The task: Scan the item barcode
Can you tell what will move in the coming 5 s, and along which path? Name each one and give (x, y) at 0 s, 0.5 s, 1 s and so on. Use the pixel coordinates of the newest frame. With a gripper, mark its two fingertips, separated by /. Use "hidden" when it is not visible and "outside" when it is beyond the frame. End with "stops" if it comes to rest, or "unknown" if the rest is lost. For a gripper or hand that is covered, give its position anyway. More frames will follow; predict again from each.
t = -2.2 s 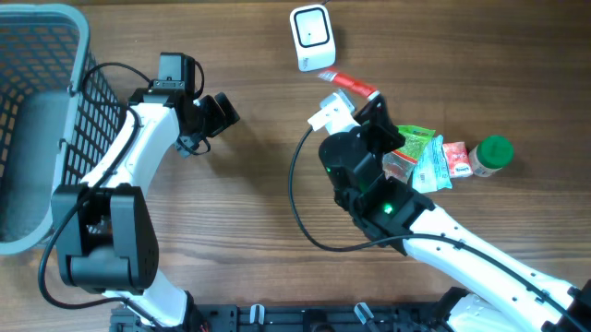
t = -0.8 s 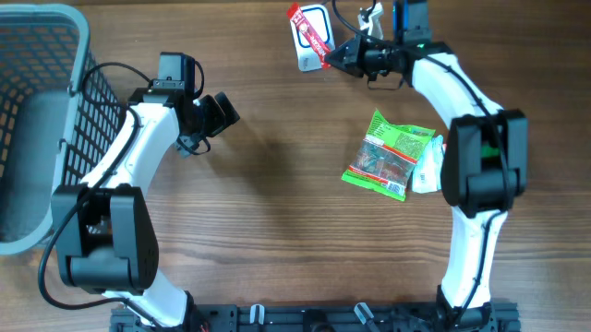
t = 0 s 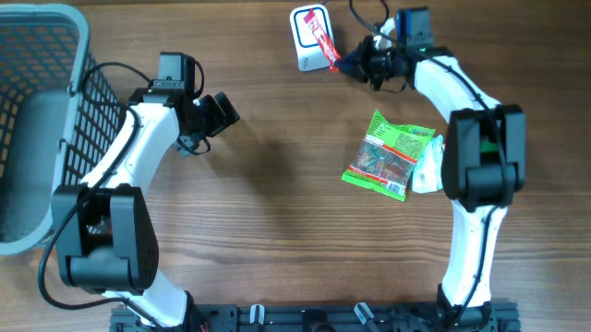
red Nescafe stick sachet: (321, 41) (372, 33) (390, 148) (371, 205) (363, 216) stops
robot's right gripper: (336, 62)/(336, 63) (397, 71)/(398, 71) (412, 166)/(419, 168) (403, 154)/(448, 164) (398, 105)/(442, 116) (398, 105)/(442, 116) (468, 92)/(526, 104) (515, 171)/(588, 171) (438, 163)/(495, 156) (412, 174)/(461, 167) (411, 174)/(460, 167)

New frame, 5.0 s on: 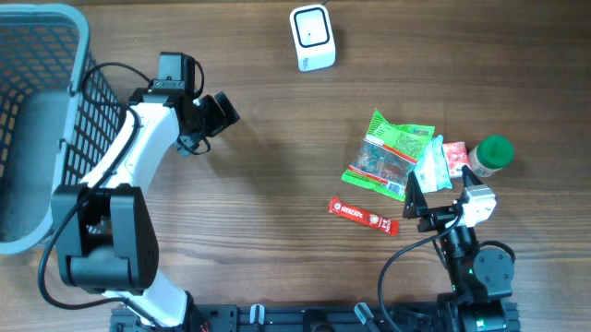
robot's left gripper: (200, 141)/(234, 117) (200, 141)/(234, 117) (200, 133)/(234, 109) (142, 65)/(186, 43) (68, 246)/(128, 243) (90, 182)/(139, 185) (151, 173)/(187, 164) (158, 178)/(202, 173) stops

